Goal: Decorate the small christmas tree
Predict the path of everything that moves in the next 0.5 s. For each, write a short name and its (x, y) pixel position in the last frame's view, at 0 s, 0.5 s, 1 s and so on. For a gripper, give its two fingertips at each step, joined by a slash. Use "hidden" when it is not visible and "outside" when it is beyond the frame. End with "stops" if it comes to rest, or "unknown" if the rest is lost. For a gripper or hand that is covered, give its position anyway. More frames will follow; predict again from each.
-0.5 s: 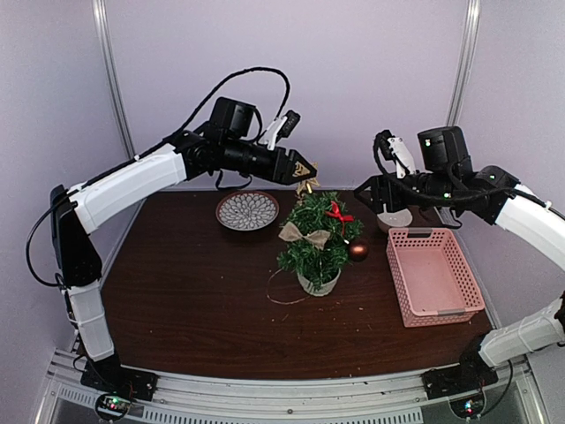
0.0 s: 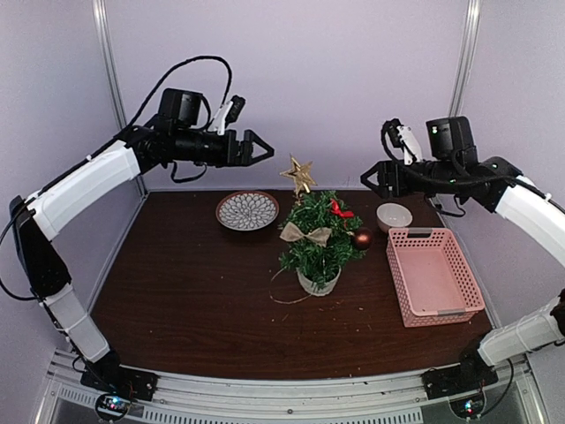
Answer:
robot's left gripper: (247, 155)/(271, 152) (165, 190)/(192, 179)
robot's right gripper: (363, 179)/(385, 176) (406, 176)/(429, 183)

